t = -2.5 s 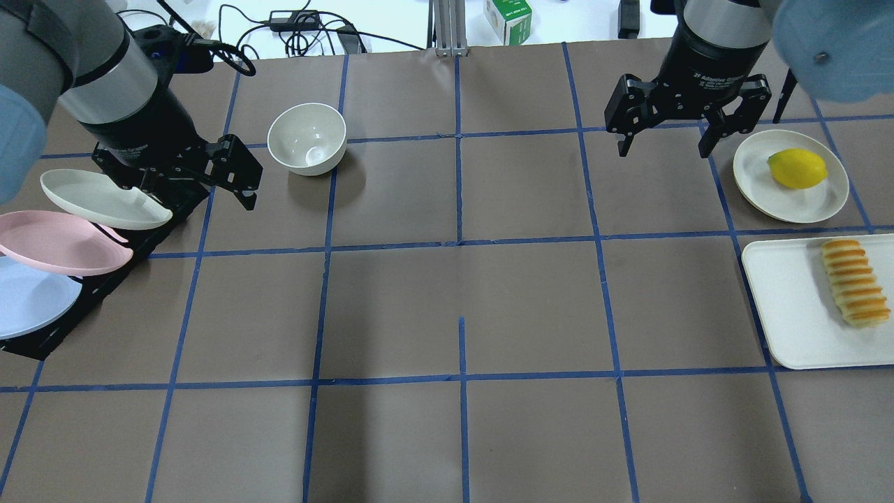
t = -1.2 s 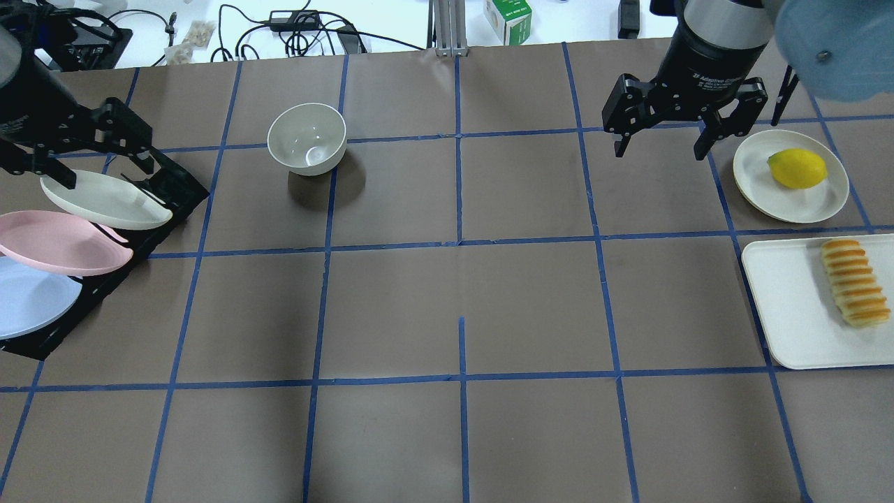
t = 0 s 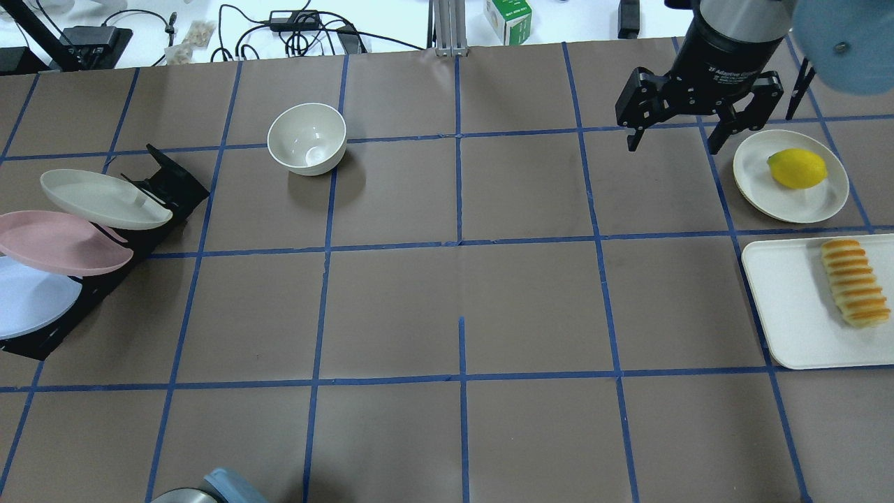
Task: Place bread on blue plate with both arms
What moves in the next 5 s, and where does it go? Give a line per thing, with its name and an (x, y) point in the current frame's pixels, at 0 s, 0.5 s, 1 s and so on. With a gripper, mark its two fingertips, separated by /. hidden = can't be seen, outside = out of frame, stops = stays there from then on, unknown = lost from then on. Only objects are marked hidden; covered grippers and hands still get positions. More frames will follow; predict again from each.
robot's right gripper: (633, 147)/(707, 150) (710, 147)/(784, 151) (787, 184)/(865, 190) (795, 189)/(872, 193) (796, 193)/(870, 192) (824, 206)/(889, 201) (857, 217)/outside (857, 241)/outside (849, 271)/outside (839, 276)/(891, 265) (831, 277)/(881, 266)

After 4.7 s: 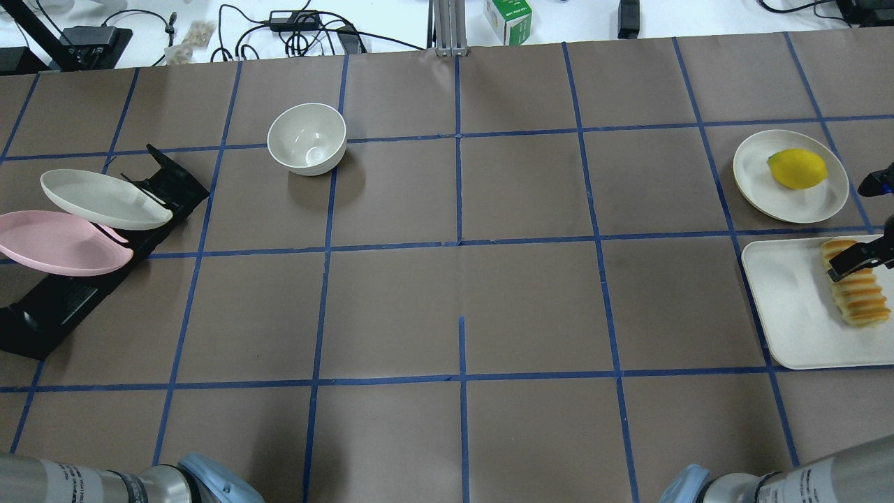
blue plate: hidden hidden (50, 177) (126, 176) (277, 174) (427, 172) (441, 193) (454, 214) (462, 228) (464, 235) (464, 236)
ridged yellow bread: (855, 282) (857, 282) (858, 282) (862, 276) (869, 264) (876, 251) (804, 235) (732, 219) (654, 208) (571, 202) (511, 208)
robot's left gripper: outside outside outside (79, 150)/(79, 150) (273, 136)/(273, 136) (379, 178)/(379, 178) (400, 215)/(400, 215) (414, 227)/(414, 227) (418, 235)/(420, 234) (397, 232)/(429, 211) (359, 188)/(401, 166)
robot's right gripper: (835, 276)/(886, 264) (829, 279)/(878, 268) (826, 281)/(871, 271) (847, 274)/(861, 272) (867, 261)/(876, 259) (864, 246)/(873, 245) (802, 220)/(810, 219) (726, 209)/(734, 208) (635, 192)/(642, 191) (560, 184)/(567, 183) (507, 191)/(514, 192)

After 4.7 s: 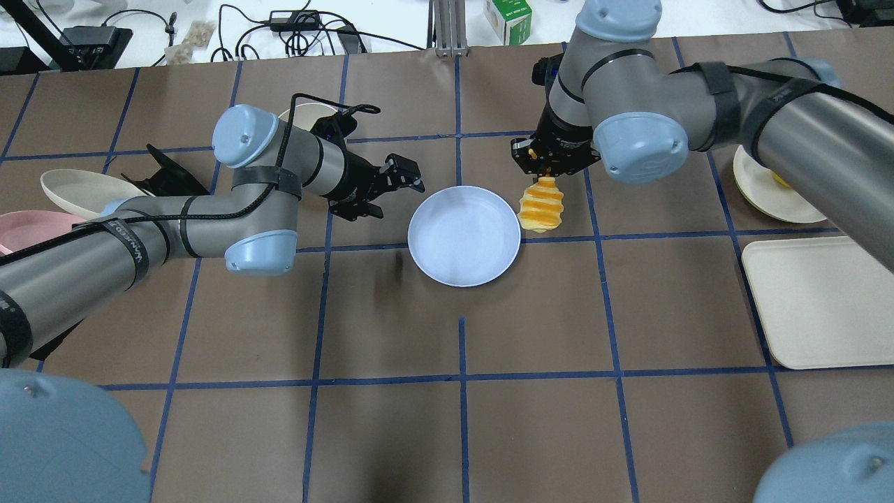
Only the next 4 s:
ridged yellow bread: (542, 200) (502, 215) (480, 229) (473, 239) stops
robot's left gripper: (384, 214)/(422, 190) (324, 170)/(372, 151) (245, 153)/(302, 135) (197, 159)/(265, 140) (183, 189)/(254, 178) (181, 209)/(251, 201) (166, 198)/(238, 188) (169, 196)/(240, 187) (175, 197)/(245, 188)
robot's right gripper: (536, 184)/(544, 184) (488, 201)/(495, 202) (467, 219)/(474, 220) (461, 223)/(483, 225) (449, 210)/(498, 215) (485, 166)/(539, 166) (537, 128)/(599, 126) (573, 133)/(650, 127) (592, 150)/(668, 139)

